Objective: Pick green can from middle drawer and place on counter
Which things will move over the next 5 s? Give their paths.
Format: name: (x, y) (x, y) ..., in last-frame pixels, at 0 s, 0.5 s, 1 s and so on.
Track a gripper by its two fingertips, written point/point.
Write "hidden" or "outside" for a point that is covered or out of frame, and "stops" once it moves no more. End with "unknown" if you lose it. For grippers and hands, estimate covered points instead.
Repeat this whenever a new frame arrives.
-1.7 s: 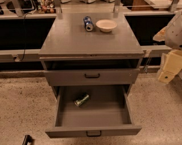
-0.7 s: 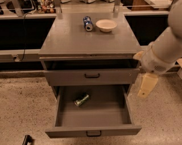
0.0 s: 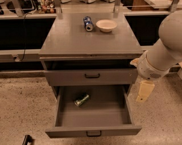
robot gripper with yellow fingers: (131, 63)/(140, 102) (107, 75)/(120, 108) (97, 79)/(112, 110) (94, 80)/(109, 109) (88, 83)/(104, 109) (81, 88)/(98, 111) (74, 92)/(92, 112) (73, 93)/(90, 112) (74, 93)/(89, 111) (75, 94)/(89, 111) (75, 95)/(88, 110)

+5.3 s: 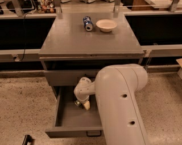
green can: (82, 99) (84, 102) (84, 102) (84, 103) (84, 103) (84, 103) (84, 103) (85, 103) (85, 103) (81, 99) (82, 94)
robot gripper with yellow fingers: (76, 96)/(87, 110) (79, 100)/(86, 108) (79, 100)/(86, 108) (78, 100)/(86, 110) (75, 99)/(89, 113) (74, 98)/(90, 113) (77, 101)/(87, 110) (78, 101)/(86, 110) (78, 101)/(86, 110) (74, 96)/(81, 107) (75, 91)/(81, 102)

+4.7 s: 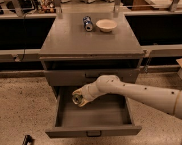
green can: (80, 98) (83, 93) (86, 88) (89, 85) (97, 79) (109, 71) (109, 69) (111, 60) (108, 48) (107, 40) (108, 39)
robot gripper with yellow fingers: (73, 94)/(79, 106) (77, 89)/(82, 101) (80, 83)/(84, 95) (85, 80)/(88, 92) (95, 72)/(97, 85) (107, 63)/(109, 76) (107, 61)/(110, 75) (108, 51)/(112, 66) (106, 37)/(110, 52) (104, 27)/(108, 42) (105, 26)/(107, 40)

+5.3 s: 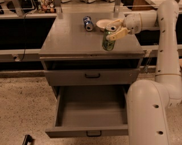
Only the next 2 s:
green can: (109, 38) (109, 38) (108, 37) (107, 37) (106, 38)
robot gripper with yellow fingers: (106, 26)/(107, 38) (106, 26)/(106, 37) (106, 25)/(105, 36) (107, 24)/(105, 38) (109, 21)/(109, 42)

